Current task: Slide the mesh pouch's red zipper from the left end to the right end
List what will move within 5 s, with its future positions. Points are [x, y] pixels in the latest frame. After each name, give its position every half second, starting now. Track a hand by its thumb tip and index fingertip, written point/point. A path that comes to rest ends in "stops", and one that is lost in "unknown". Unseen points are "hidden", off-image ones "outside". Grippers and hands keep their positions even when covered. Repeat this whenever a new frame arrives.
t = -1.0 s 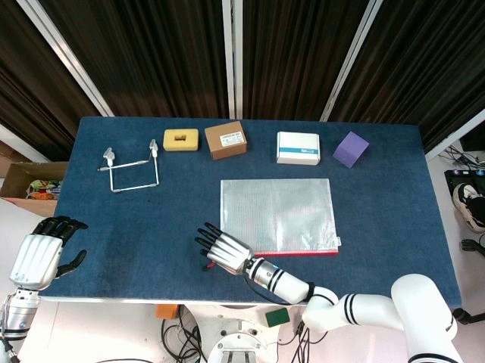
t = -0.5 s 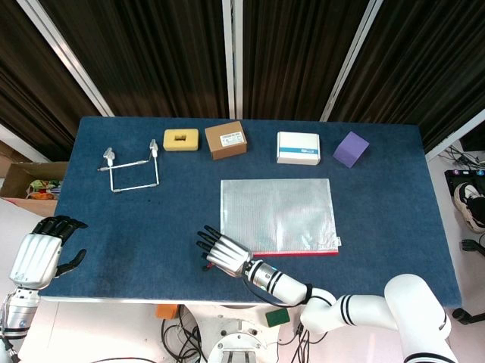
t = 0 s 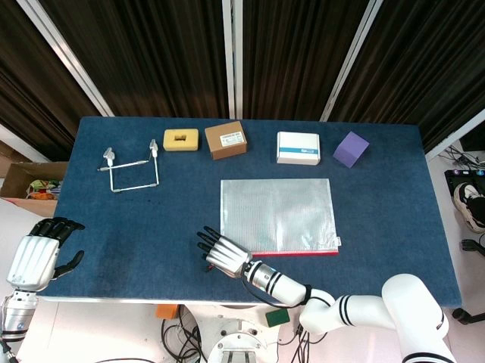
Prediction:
mesh pouch with red zipper: [277, 217] [277, 217] [277, 217] [279, 217] [280, 215] [279, 215] [281, 216] [278, 217] [275, 217] [272, 217] [264, 216]
left robot hand: [82, 252]/[84, 228] [81, 252]/[84, 228] [84, 249]/[86, 224] [120, 240]/[123, 214] [178, 235]/[186, 208] [207, 238]/[215, 209] [218, 238]/[223, 213] [224, 238]/[227, 214] [227, 237]/[229, 215] [227, 235]/[227, 215] [222, 231]/[220, 217]
right robot hand: [206, 270]/[203, 256] [206, 271]/[201, 257] [211, 265]/[206, 250] [224, 257]/[219, 242] [229, 249]/[223, 235] [225, 241]/[219, 227] [222, 236]/[215, 223] [222, 233]/[214, 221] [223, 232]/[215, 220] [225, 234]/[217, 222] [232, 235]/[227, 225]

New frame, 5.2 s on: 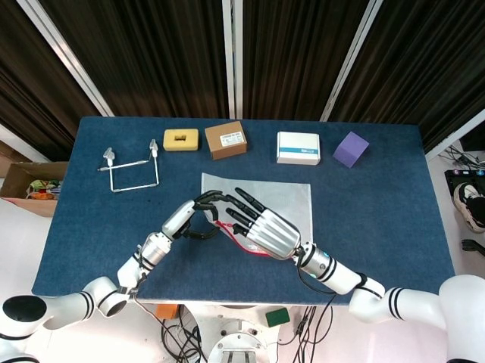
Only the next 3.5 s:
mesh pouch with red zipper: [259, 215] [261, 214] [258, 211] [252, 207] [249, 204] stops
left robot hand: [218, 228]/[216, 219] [220, 226]/[217, 217] [211, 218]/[209, 209] [200, 209]/[196, 200] [194, 207]/[190, 198] [193, 207]/[189, 200] [193, 216]/[200, 191] [107, 216]/[108, 183]
right robot hand: [236, 234]/[233, 226] [230, 234]/[223, 220] [236, 234]/[230, 221] [261, 240]/[256, 228] [289, 245]/[286, 235] [314, 247]/[315, 240] [344, 253]/[327, 209] [390, 245]/[389, 197]

